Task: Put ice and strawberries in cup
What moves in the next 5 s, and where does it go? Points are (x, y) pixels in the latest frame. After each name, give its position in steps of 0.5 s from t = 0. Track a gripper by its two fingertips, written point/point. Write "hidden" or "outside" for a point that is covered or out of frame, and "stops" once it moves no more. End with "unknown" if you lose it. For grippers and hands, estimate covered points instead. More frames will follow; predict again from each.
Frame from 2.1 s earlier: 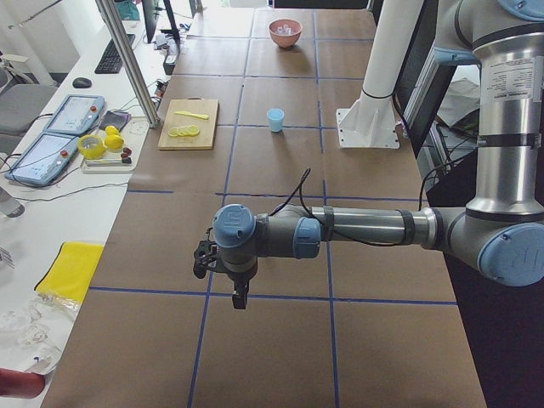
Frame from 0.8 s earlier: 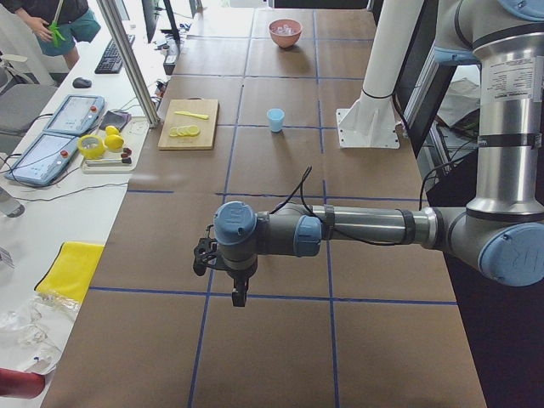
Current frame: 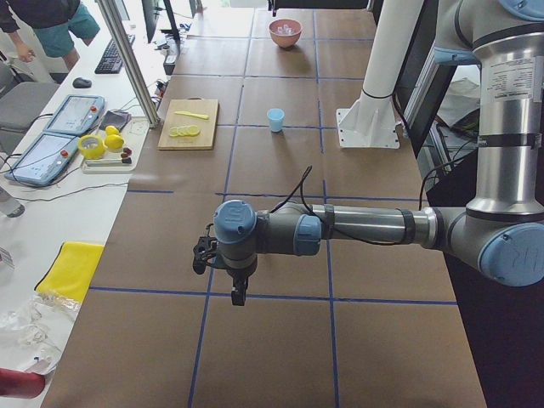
clear ice cube: (281, 31) (281, 31) (281, 31) (281, 31) (281, 31) (281, 31) (281, 31) (281, 30) (278, 24) (272, 24) (267, 45)
robot's right gripper: (272, 16)/(268, 10) (274, 22)/(270, 17) (277, 26)/(273, 21) (279, 29)/(275, 25) (280, 30)/(276, 26) (281, 31)/(277, 27) (281, 31)/(277, 27) (279, 30)/(278, 28) (277, 25)/(276, 24) (267, 16)/(265, 15) (253, 32)/(253, 30)

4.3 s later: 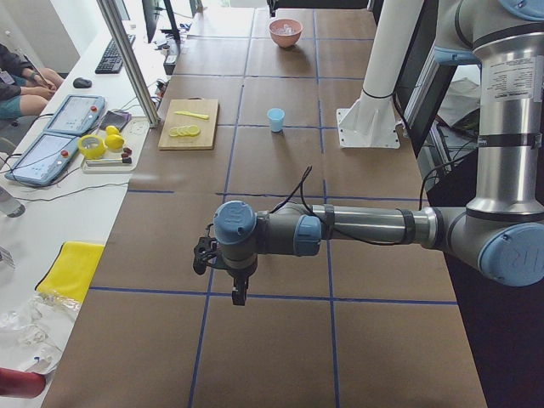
clear ice cube: (273, 17) (269, 38) (265, 59) (269, 82) (276, 104) hidden hidden hidden hidden hidden hidden
robot's right gripper: (272, 17)/(271, 16) (256, 24)/(255, 22) (257, 56)/(257, 54) (269, 90)/(269, 87) (275, 107)/(275, 104) (276, 110)/(276, 107) (276, 111)/(275, 106) (276, 111)/(275, 104) (275, 111)/(274, 99) (270, 91)/(269, 80) (269, 54)/(266, 44)

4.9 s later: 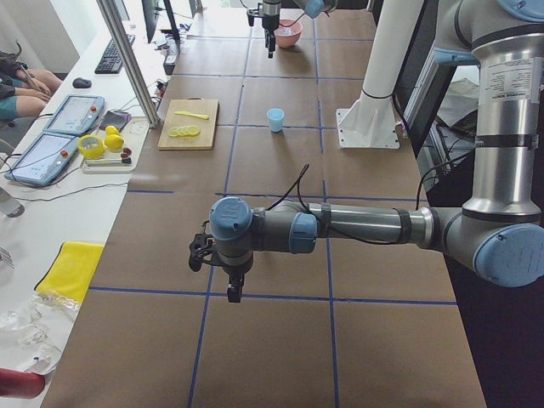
robot's right gripper: (268, 59)/(265, 49) (273, 37)/(268, 27) (279, 21)/(272, 12) (283, 23)/(274, 15) (287, 25)/(278, 19) (288, 27)/(281, 23) (289, 28)/(281, 24) (288, 29)/(282, 25) stops

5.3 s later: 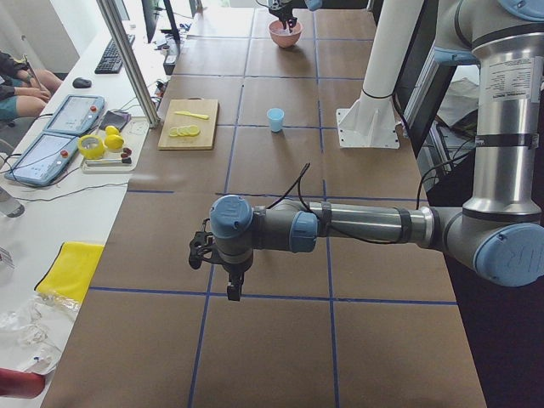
clear ice cube: (289, 32) (289, 32) (289, 32) (289, 32) (289, 32) (289, 31) (288, 29) (277, 28) (269, 44) (267, 64) (271, 82)
robot's right gripper: (289, 32)/(284, 29) (289, 32)/(284, 29) (289, 32)/(284, 29) (290, 33)/(285, 30) (290, 33)/(285, 30) (288, 32)/(286, 31) (286, 29)/(283, 28) (277, 27)/(274, 25) (264, 39)/(262, 38) (267, 67)/(266, 65) (271, 95)/(270, 92)

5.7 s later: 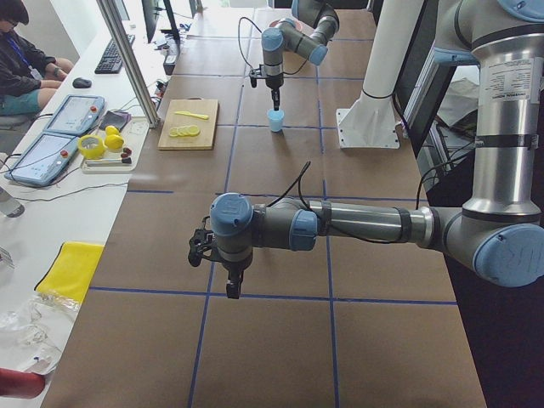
robot's right gripper: (274, 110)/(274, 107) (275, 111)/(274, 108) (276, 113)/(275, 108) (276, 114)/(275, 106) (277, 115)/(275, 102) (274, 106)/(272, 94) (277, 76)/(274, 65) (278, 55)/(273, 44) (280, 35)/(273, 24) (283, 29)/(276, 20) (285, 28)/(278, 20)

